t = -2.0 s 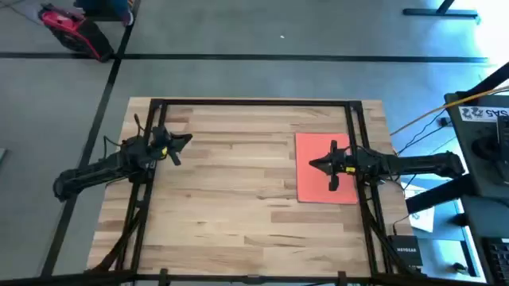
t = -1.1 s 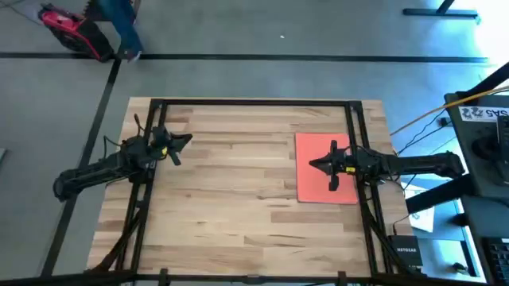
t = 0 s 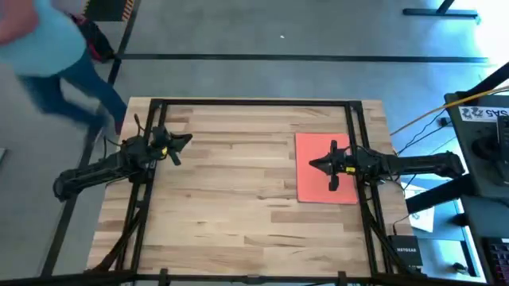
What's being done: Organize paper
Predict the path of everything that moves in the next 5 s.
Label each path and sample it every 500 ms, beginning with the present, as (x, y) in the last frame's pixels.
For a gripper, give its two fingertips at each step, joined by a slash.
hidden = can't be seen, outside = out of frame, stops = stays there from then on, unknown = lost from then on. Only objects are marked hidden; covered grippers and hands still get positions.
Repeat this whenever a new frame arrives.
right gripper: (309, 162)/(309, 164) (309, 162)/(309, 164) (310, 153)/(310, 156) (311, 153)/(311, 155) (315, 153)/(315, 154) (305, 145)/(305, 147) (303, 141)/(306, 143) (301, 137)/(306, 139) stops

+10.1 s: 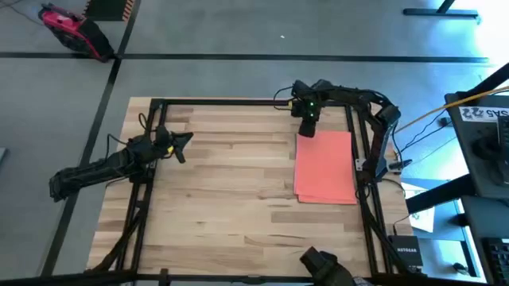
salmon paper sheet: (324, 164) (324, 164) (324, 163) (324, 162) (324, 162) (324, 161) (320, 156) (316, 151) (308, 146) (295, 142) (292, 141)
right gripper: (299, 129)/(305, 130) (300, 129)/(305, 131) (300, 128)/(305, 130) (300, 127)/(305, 129) (300, 127)/(305, 129) (299, 127)/(305, 129) (295, 122)/(301, 124) (292, 118)/(297, 120) (282, 115)/(287, 116) (263, 114)/(267, 115) (265, 125)/(269, 126)

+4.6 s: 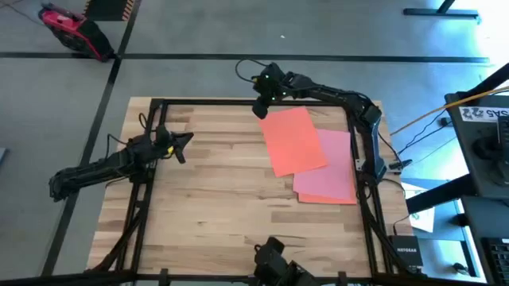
salmon paper sheet: (292, 141) (292, 141) (291, 142) (287, 144) (278, 147) stops
left gripper: (194, 135)/(193, 133) (194, 136)/(194, 134) (195, 136)/(194, 134) (194, 132)/(193, 131) (197, 134)/(196, 132) (198, 134)/(198, 132) (206, 137)/(205, 135) (217, 141)/(216, 139) (229, 147)/(229, 145) (245, 150)/(245, 149) (259, 158)/(259, 157)
right gripper: (259, 114)/(263, 115) (266, 127)/(270, 128) (272, 139)/(275, 140) (268, 142)/(271, 143) (260, 144)/(263, 145) (256, 136)/(259, 137) (247, 115)/(249, 116) (242, 106)/(244, 108) (238, 128)/(239, 130) (253, 134)/(254, 136) (280, 126)/(280, 129)

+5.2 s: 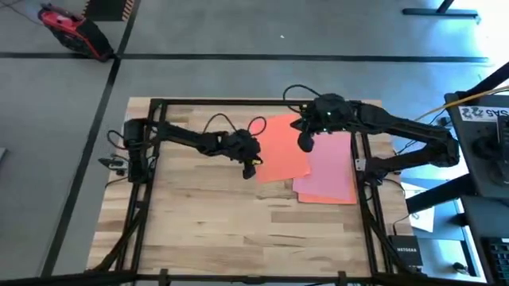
salmon paper sheet: (278, 147) (275, 148) (265, 149) (249, 151) (247, 152) (247, 152) (236, 150) (226, 148) (220, 147) (214, 146) (208, 145)
left gripper: (262, 163)/(262, 161) (259, 165)/(259, 164) (251, 168)/(251, 167) (238, 170)/(240, 169) (243, 158)/(244, 157) (247, 159)/(248, 157) (239, 159)/(241, 157) (232, 155)/(233, 153) (228, 155)/(230, 153) (227, 158)/(229, 156) (226, 161)/(227, 160)

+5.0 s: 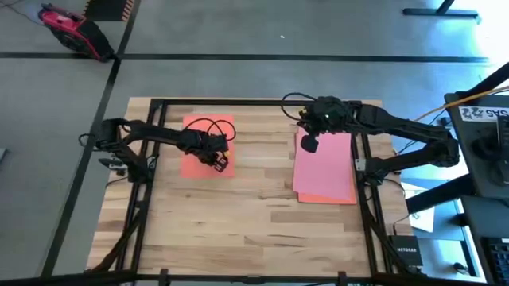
salmon paper sheet: (208, 145) (197, 143) (191, 140) (190, 138) stops
left gripper: (226, 161)/(227, 160) (215, 157)/(216, 155) (208, 153)/(210, 151) (208, 150)/(209, 148) (206, 148)/(208, 146) (209, 142)/(210, 140) (226, 136)/(226, 134) (234, 143)/(234, 142) (231, 153)/(231, 151) stops
right gripper: (297, 123)/(297, 126) (297, 124)/(298, 126) (297, 124)/(298, 126) (297, 124)/(298, 126) (297, 124)/(298, 126) (297, 124)/(298, 126) (302, 143)/(302, 145) (295, 166)/(297, 168) (293, 184)/(294, 186) (296, 188)/(298, 190) (298, 188)/(300, 190)

